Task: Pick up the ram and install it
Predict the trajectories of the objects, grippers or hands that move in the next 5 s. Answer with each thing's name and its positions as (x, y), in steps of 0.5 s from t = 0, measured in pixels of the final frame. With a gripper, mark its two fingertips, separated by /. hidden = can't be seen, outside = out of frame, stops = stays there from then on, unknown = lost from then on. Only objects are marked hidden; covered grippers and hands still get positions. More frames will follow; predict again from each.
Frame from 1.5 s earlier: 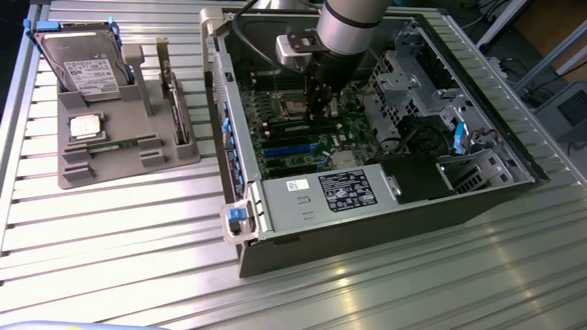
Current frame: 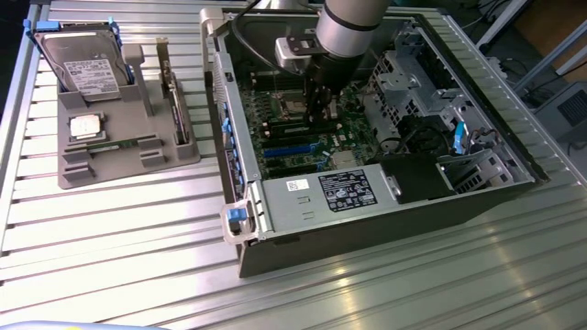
black robot gripper: (308, 128)/(307, 124) (311, 123)/(310, 117) (314, 120)/(313, 115) (326, 117)/(325, 114) (344, 115)/(343, 112) (354, 112)/(353, 109) (364, 109)/(363, 105) (358, 110)/(357, 106) (348, 113)/(347, 110) (342, 117)/(341, 114) (338, 120)/(337, 116)

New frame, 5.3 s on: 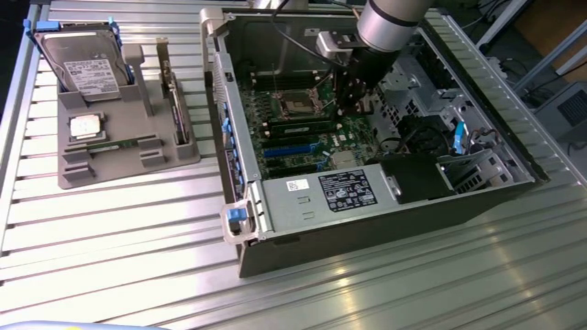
black robot gripper: (337, 121)/(336, 117) (336, 122)/(335, 118) (337, 121)/(336, 117) (330, 121)/(329, 117) (317, 122)/(316, 118) (300, 123)/(299, 120) (291, 126)/(290, 122) (283, 128)/(283, 125) (285, 128)/(284, 125) (293, 127)/(292, 123) (301, 125)/(300, 121)

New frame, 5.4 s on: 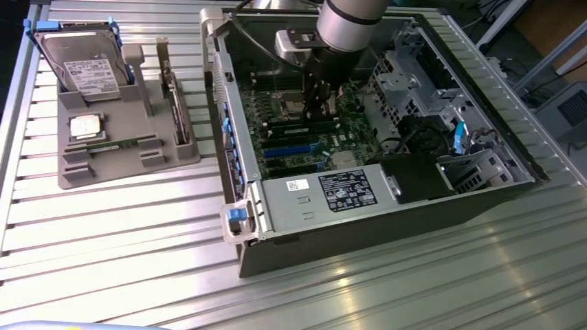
black robot gripper: (307, 124)/(306, 120) (318, 122)/(317, 118) (328, 120)/(327, 117) (338, 118)/(338, 114) (348, 114)/(347, 110) (357, 110)/(356, 106) (365, 104)/(364, 101) (369, 99)/(368, 95) stops

